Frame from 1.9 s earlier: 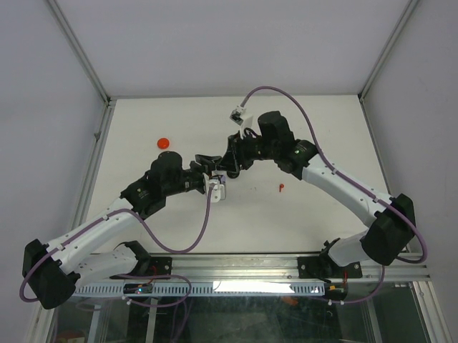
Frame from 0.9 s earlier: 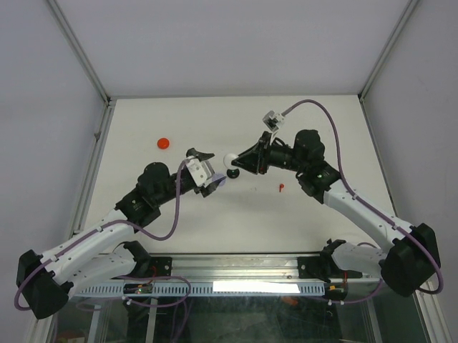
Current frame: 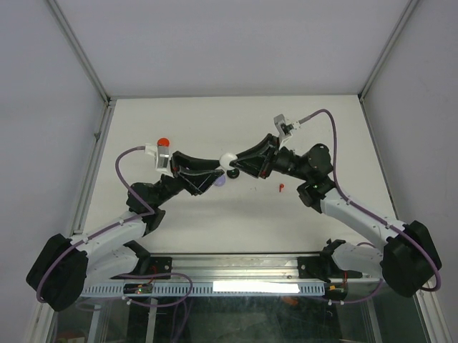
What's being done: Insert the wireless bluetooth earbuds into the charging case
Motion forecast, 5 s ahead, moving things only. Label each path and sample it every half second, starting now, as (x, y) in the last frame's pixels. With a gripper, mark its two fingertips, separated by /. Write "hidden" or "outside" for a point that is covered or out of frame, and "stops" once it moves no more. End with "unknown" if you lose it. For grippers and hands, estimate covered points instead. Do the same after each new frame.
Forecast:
white charging case: (228, 161) (226, 165) (225, 169) (228, 173) (228, 175) (225, 176) (223, 178) (224, 182) stops
robot's left gripper: (220, 162)/(223, 169) (225, 165)/(226, 168) (225, 171)/(225, 175) (229, 175)/(229, 179) (229, 176)/(230, 180) (230, 177)/(231, 181) (228, 179)/(229, 184) (228, 186)/(229, 191) stops
robot's right gripper: (230, 161)/(230, 158) (226, 165)/(227, 162) (227, 175)/(227, 165) (227, 174)/(227, 170) (227, 175)/(227, 172) (224, 176)/(223, 173) (224, 179)/(224, 172) (225, 180)/(226, 173) (225, 177)/(227, 168) (225, 175)/(228, 163) (225, 190)/(224, 178)

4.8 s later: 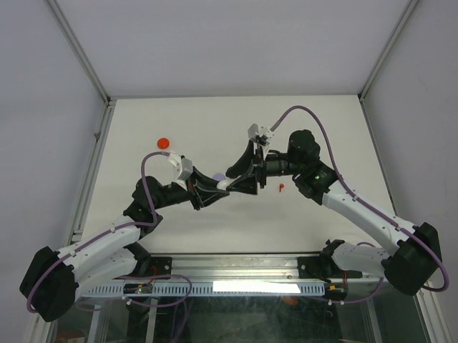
white charging case: (225, 185) (225, 187) (225, 186) (225, 185) (224, 184) (223, 186) (222, 185) (220, 185) (216, 182) stops
robot's left gripper: (228, 187)/(229, 191) (230, 188)/(230, 193) (229, 185)/(231, 194) (229, 184)/(230, 191) (229, 186)/(229, 191) (228, 190)/(228, 195) (228, 190)/(228, 195) (219, 188)/(222, 191) stops
robot's right gripper: (226, 188)/(225, 175) (225, 189)/(224, 184) (225, 188)/(225, 183) (225, 186)/(225, 181) (225, 184)/(224, 179) (225, 183)/(226, 174) (226, 179)/(228, 167) (246, 153)/(260, 146) (283, 146)/(300, 148) (293, 145)/(303, 148) (294, 148)/(298, 149)

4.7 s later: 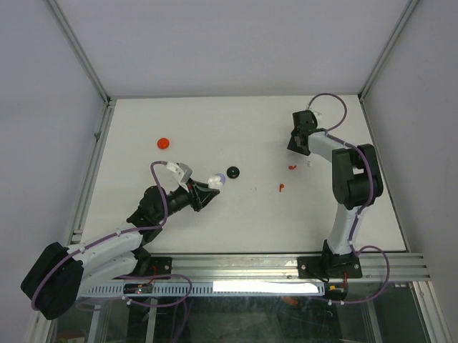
white charging case: (215, 183) (215, 183) (217, 181) (216, 180) (219, 180) (221, 178) (222, 178) (222, 178) (222, 178) (223, 177) (220, 179)
white earbud: (293, 152) (293, 152) (284, 156) hidden hidden hidden hidden hidden hidden (223, 178) (220, 181)
robot's left gripper: (216, 187)/(219, 190) (216, 188)/(219, 190) (217, 186)/(220, 189) (217, 185)/(220, 188) (220, 184)/(222, 187) (225, 181)/(226, 185) (225, 178)/(227, 182) (226, 180)/(228, 185) (226, 179)/(228, 183) (227, 178)/(228, 182) (223, 182)/(225, 186)
robot's right gripper: (294, 148)/(301, 151) (293, 148)/(297, 149) (286, 151)/(288, 151) (265, 150)/(267, 150) (247, 148)/(250, 146) (230, 162)/(232, 159) (218, 175)/(220, 172) (218, 173)/(219, 170) (218, 175)/(219, 172) (215, 181)/(219, 172) (215, 175)/(225, 158)

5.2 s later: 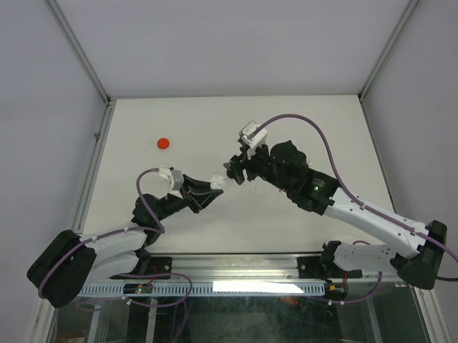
robot's right gripper: (225, 163)/(240, 148) (268, 150)/(286, 148) (292, 156)/(307, 160) (290, 153)/(304, 157) (298, 142)/(312, 146) (296, 151)/(308, 154) (298, 160)/(310, 163) (306, 157)/(318, 159) (311, 158)/(318, 160) (311, 162)/(316, 163) (311, 162)/(314, 162)

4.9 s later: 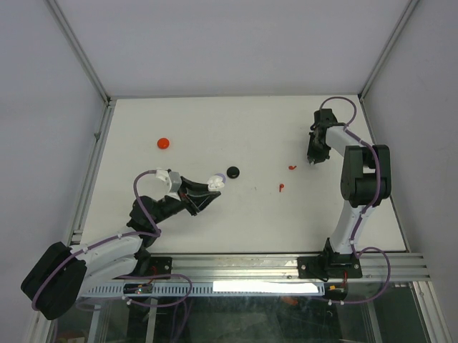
white charging case: (215, 184) (214, 181) (213, 177) (214, 172) (217, 169) (214, 168) (214, 168) (212, 167) (214, 168) (217, 176) (221, 179)
white earbud: (215, 186) (214, 183) (213, 179) (214, 174) (217, 172) (213, 171) (213, 171) (211, 169) (212, 169) hidden hidden
white earbud: (312, 164) hidden hidden (237, 155) (225, 163) (215, 168) (215, 169) (213, 167) (213, 167) hidden hidden
robot's left gripper: (218, 187)/(220, 191) (217, 185)/(218, 189) (217, 179)/(219, 183) (218, 173)/(220, 179) (220, 171)/(222, 176) (219, 170)/(221, 175) (219, 169)/(221, 175) (218, 168)/(220, 173) (219, 171)/(221, 176) (222, 177)/(224, 182) (225, 179)/(226, 183)
robot's right gripper: (312, 161)/(314, 162) (295, 148)/(298, 148) (265, 134)/(267, 134) (244, 142)/(245, 140) (225, 159)/(225, 157) (215, 165)/(215, 163) (215, 165)/(215, 162) (215, 165)/(216, 160) (216, 170)/(223, 155) (213, 175)/(220, 161) (215, 183)/(217, 169)

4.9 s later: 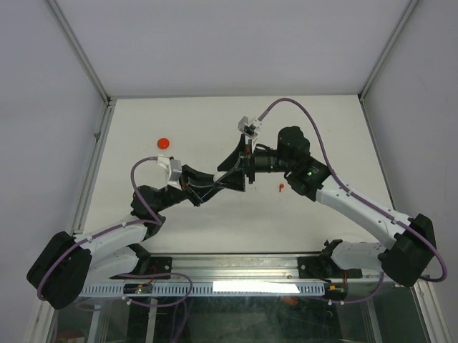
white charging case: (221, 179) (222, 180) (223, 185) (223, 189) (221, 188) (216, 188) (225, 187) stops
red charging case: (163, 143) (163, 143) (163, 143) (163, 143) (163, 143) (163, 143) (163, 143) hidden (163, 143) (165, 146) (174, 152)
robot's left gripper: (225, 178)/(226, 183) (225, 186)/(227, 188) (223, 206)/(225, 205) (223, 191)/(228, 186) (215, 191)/(226, 182) (213, 189)/(230, 180) (200, 188)/(222, 181) (154, 151)/(177, 142) (151, 132)/(171, 129) (164, 139)/(179, 136) (168, 153)/(181, 148)
robot's right gripper: (214, 183)/(217, 169) (228, 177)/(237, 162) (242, 174)/(256, 163) (246, 173)/(262, 162) (247, 174)/(262, 163) (247, 175)/(262, 164) (248, 176)/(264, 165) stops

